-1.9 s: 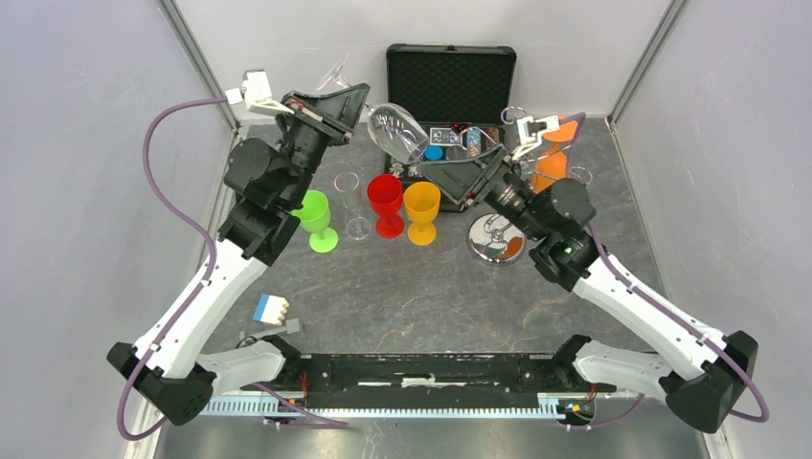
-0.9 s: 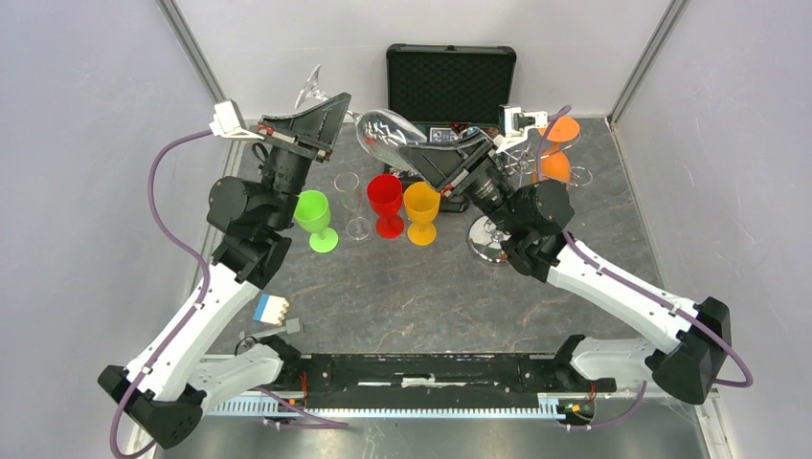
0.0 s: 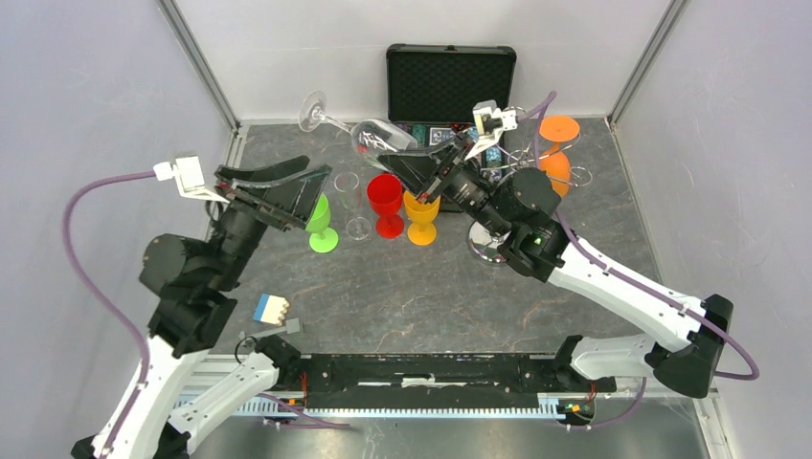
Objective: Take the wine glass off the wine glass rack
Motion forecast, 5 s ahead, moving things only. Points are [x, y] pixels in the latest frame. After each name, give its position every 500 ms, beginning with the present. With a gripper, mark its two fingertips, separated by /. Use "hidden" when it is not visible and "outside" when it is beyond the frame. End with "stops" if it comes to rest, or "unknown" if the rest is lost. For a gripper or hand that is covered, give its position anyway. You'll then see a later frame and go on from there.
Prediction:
clear wine glass: [367, 137] [374, 205] [382, 237] [389, 255] [393, 258] stops
robot's left gripper: [310, 155]/[329, 162] [267, 169]/[302, 195] [272, 173]/[312, 194] [204, 195]/[246, 204] [194, 196]/[235, 201] [192, 196]/[233, 200] [211, 189]/[254, 197] [259, 182]/[297, 197] [291, 184]/[325, 200] [300, 186]/[333, 203] [299, 186]/[332, 203]
robot's right gripper: [382, 153]/[382, 153] [387, 214]/[387, 214] [386, 265]/[386, 265] [394, 275]/[394, 275] [396, 278]/[397, 274] [393, 266]/[397, 252] [380, 243]/[396, 211] [459, 117]/[509, 94] [562, 82]/[596, 85] [565, 119]/[580, 124] [565, 121]/[577, 127]

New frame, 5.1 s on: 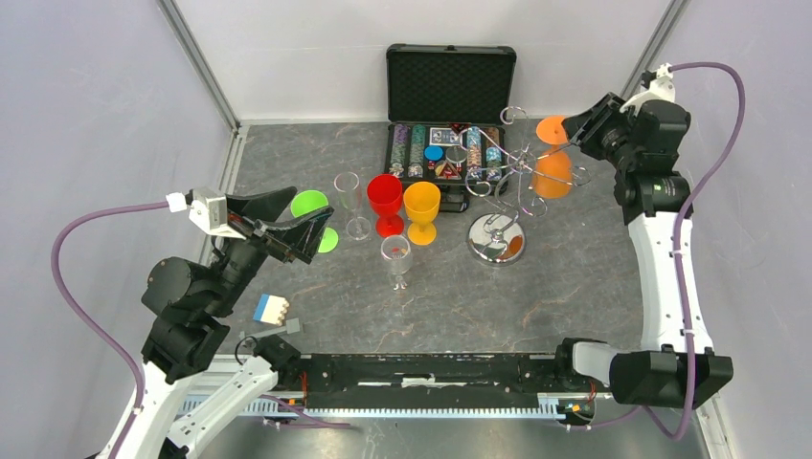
orange wine glass: [553, 157] [563, 162] [568, 149] [577, 142] [574, 142] [555, 140] [549, 119] [552, 85] [541, 106] [522, 168] [515, 181]
robot's left gripper: [299, 186]/[332, 203] [299, 187]/[332, 204] [298, 188]/[330, 205] [298, 188]/[330, 205] [297, 188]/[330, 205] [296, 188]/[329, 204] [295, 188]/[328, 203] [309, 184]/[342, 198] [372, 183]/[392, 201] [431, 162]/[427, 178] [465, 170]/[451, 190]
robot's right gripper: [565, 121]/[577, 127] [565, 125]/[571, 130] [565, 129]/[566, 129] [581, 127]/[581, 127] [576, 128]/[576, 128] [560, 134]/[560, 134] [552, 121]/[552, 121] [567, 90]/[567, 90] [570, 133]/[570, 133] [567, 203]/[567, 203] [560, 214]/[560, 214]

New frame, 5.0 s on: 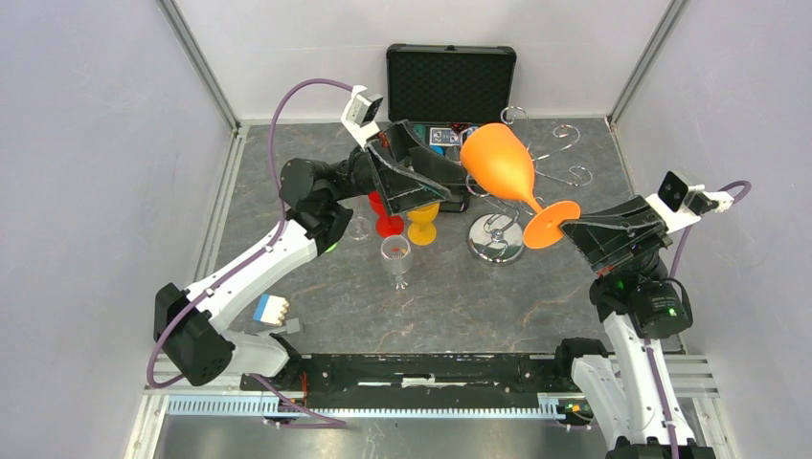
orange wine glass: [515, 181] [514, 183] [509, 186] [503, 189] [493, 193] [419, 157] [326, 198] [334, 237] [346, 258] stops
robot's left gripper: [466, 170]/[451, 191] [465, 170]/[460, 188] [462, 161]/[463, 177] [464, 175]/[461, 177] [457, 188]/[457, 188] [400, 162]/[400, 162] [325, 204]/[325, 204] [346, 237]/[346, 237] [360, 255]/[360, 255] [363, 254]/[366, 255] [347, 239]/[373, 251]
robot's right gripper: [560, 214]/[560, 214] [557, 214]/[557, 214] [555, 212]/[555, 212] [556, 208]/[556, 208] [559, 210]/[539, 195] [551, 215]/[533, 193] [540, 204]/[536, 179] [533, 193]/[541, 171] stops

